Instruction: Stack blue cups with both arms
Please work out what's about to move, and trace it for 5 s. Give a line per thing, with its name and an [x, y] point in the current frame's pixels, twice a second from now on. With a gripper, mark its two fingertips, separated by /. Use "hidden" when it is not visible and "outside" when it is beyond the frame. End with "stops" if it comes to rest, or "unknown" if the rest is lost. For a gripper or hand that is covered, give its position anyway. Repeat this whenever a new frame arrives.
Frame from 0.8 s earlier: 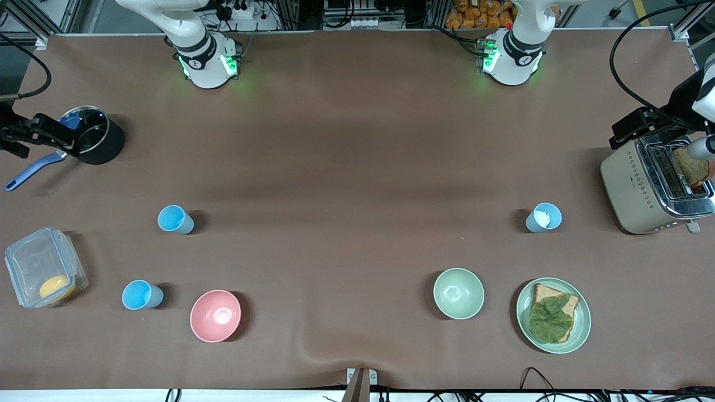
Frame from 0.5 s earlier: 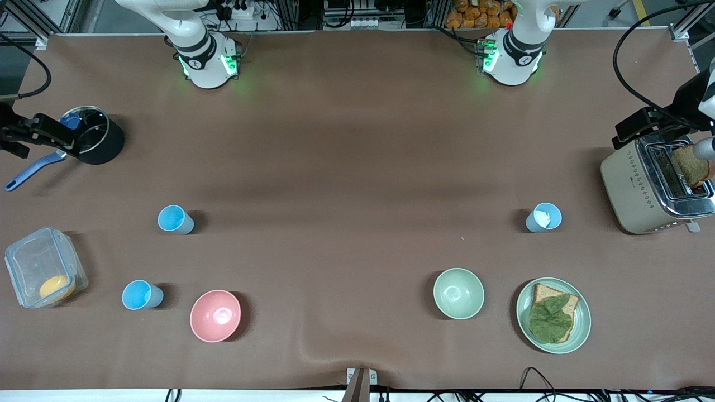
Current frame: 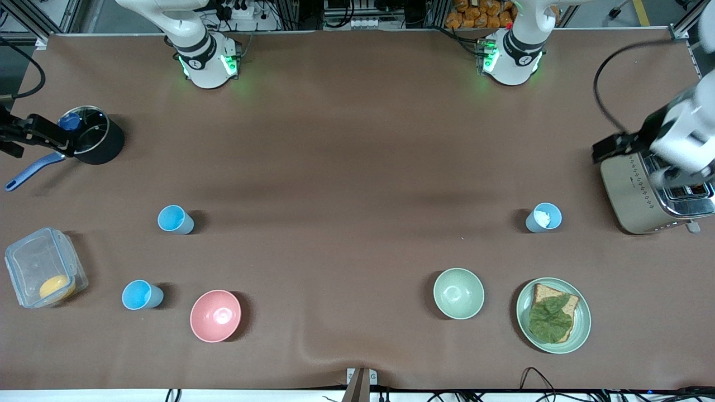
blue cup with white inside: [544, 218] [544, 218] [543, 217] [542, 217] [541, 217] [471, 208] [392, 197] [345, 186] stops
blue cup: [175, 220] [175, 220] [175, 220] [175, 220] [175, 220] [175, 220] [175, 220] [175, 220] [177, 220] [186, 216] [207, 211]
robot's left gripper: [597, 159]/[641, 153] [557, 203]/[591, 198] [547, 213]/[577, 207] [545, 215]/[569, 211] [551, 215]/[553, 215] [507, 214]/[508, 214] [406, 192]/[407, 192] [354, 179]/[355, 178] [347, 181]/[348, 180] [339, 197]/[360, 185] [375, 212]/[404, 195]
robot's right gripper: [24, 153]/[71, 153] [2, 151]/[50, 146] [23, 167]/[62, 158] [87, 201]/[119, 193] [120, 212]/[151, 204] [139, 215]/[168, 210] [142, 219]/[171, 216] [141, 220]/[170, 217] [154, 219]/[170, 218] [165, 219]/[165, 219] [198, 212]/[199, 212]

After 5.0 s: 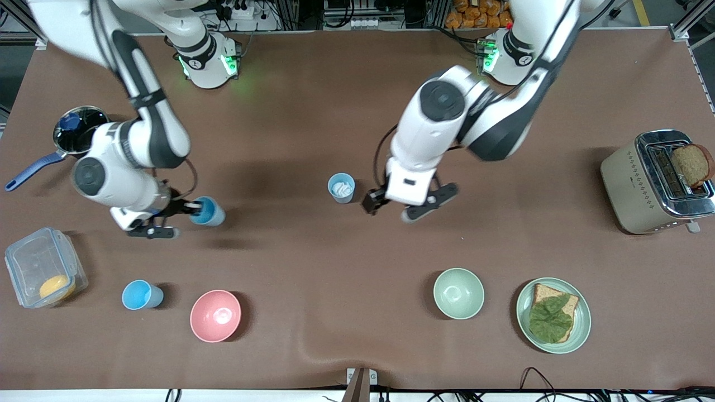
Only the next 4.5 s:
blue cup: [207, 211] [282, 187] [317, 182] [339, 178] [341, 181] stops
robot's left gripper: [375, 212]/[404, 195] [487, 203]/[526, 190] [554, 177]/[598, 169] [589, 159]/[635, 152] [588, 157]/[634, 150] [588, 155]/[634, 148] [585, 151]/[632, 145] stops
robot's right gripper: [198, 212]/[199, 212] [276, 183]/[277, 183] [326, 174]/[327, 174] [328, 176]/[328, 176] [330, 174]/[331, 175] [319, 175]/[338, 183] [257, 179]/[290, 181] [160, 182]/[195, 177] [86, 161]/[130, 156] [41, 141]/[87, 140]

